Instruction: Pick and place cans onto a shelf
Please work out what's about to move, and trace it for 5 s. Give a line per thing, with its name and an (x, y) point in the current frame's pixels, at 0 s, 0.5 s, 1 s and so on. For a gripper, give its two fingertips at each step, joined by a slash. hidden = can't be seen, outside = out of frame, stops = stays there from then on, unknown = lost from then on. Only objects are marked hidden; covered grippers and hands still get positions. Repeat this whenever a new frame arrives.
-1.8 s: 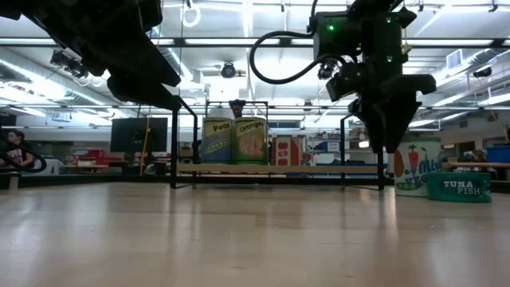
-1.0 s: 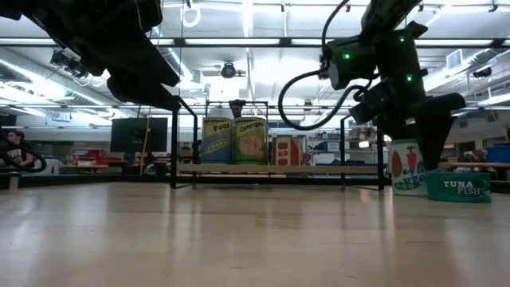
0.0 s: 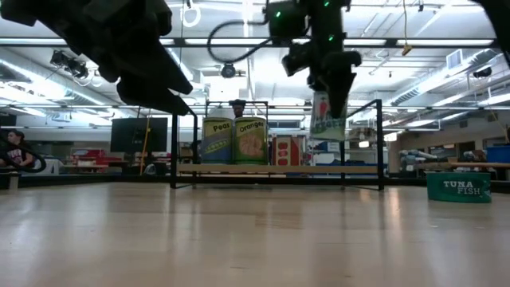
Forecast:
mixed veggies can: (328, 116) (323, 139) (320, 145) stops
green tuna can: (459, 187) (459, 187) (459, 187) (459, 187) (459, 187) (463, 184) (473, 175) (504, 176) hidden hidden hidden
robot's left gripper: (188, 113)/(193, 91) (185, 115)/(185, 89) (184, 116)/(182, 88) (182, 118)/(180, 92) (182, 118)/(180, 93) (183, 117)/(181, 91) (182, 118)/(181, 92) (180, 119)/(178, 91) (177, 119)/(174, 88) stops
robot's right gripper: (337, 116)/(329, 118) (329, 138)/(323, 139) (325, 139)/(319, 140) (332, 119)/(328, 118) (350, 101)/(335, 110) (441, 172)/(405, 172) (435, 162)/(403, 162) (493, 148)/(459, 153) outside/(478, 131) outside outside

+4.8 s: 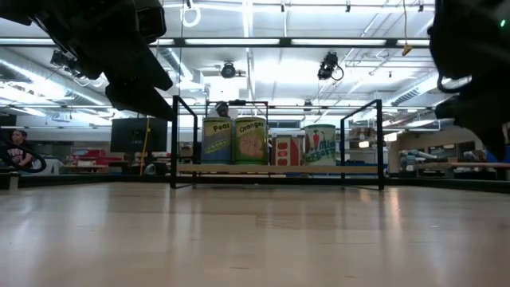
green tuna can: hidden hidden (394, 162) (346, 183) (339, 183) (335, 183) (338, 179) (344, 167) (350, 155) (352, 148) (351, 149)
robot's right gripper: outside/(508, 159) outside (399, 139)/(388, 129) (361, 148)/(352, 140) (347, 155)/(331, 149) (333, 169)/(311, 161) (342, 192)/(323, 183) (351, 147)/(339, 144) (356, 147)/(349, 146) (352, 154)/(349, 149) (342, 153)/(340, 148)

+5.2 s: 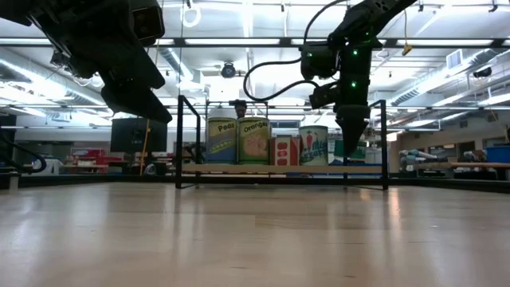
robot's left gripper: (171, 121)/(164, 86) (172, 120)/(166, 86) (172, 121)/(166, 86) (170, 120)/(162, 85) (169, 120)/(162, 84) (169, 120)/(161, 84) (173, 118)/(167, 87) (178, 77)/(175, 50) (175, 71)/(173, 41) (161, 70)/(162, 47) (147, 72)/(149, 56)
robot's right gripper: (347, 154)/(346, 149) (346, 155)/(347, 151) (349, 140)/(348, 135) (328, 123)/(330, 117) (315, 125)/(316, 123) (323, 131)/(323, 130) (315, 112)/(318, 111) (322, 82)/(324, 91) (341, 64)/(336, 82) (356, 63)/(347, 82) (368, 74)/(362, 93)

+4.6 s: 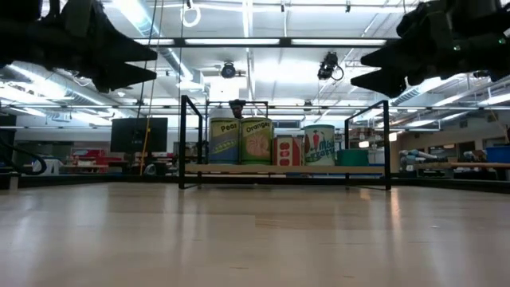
robot's left gripper: (158, 73)/(159, 53) (146, 68)/(148, 53) (141, 59)/(142, 44) (130, 28)/(116, 4) (131, 33)/(120, 8) stops
robot's right gripper: (358, 62)/(349, 82) (368, 72)/(362, 91) (371, 64)/(363, 87) (370, 59)/(364, 86) stops

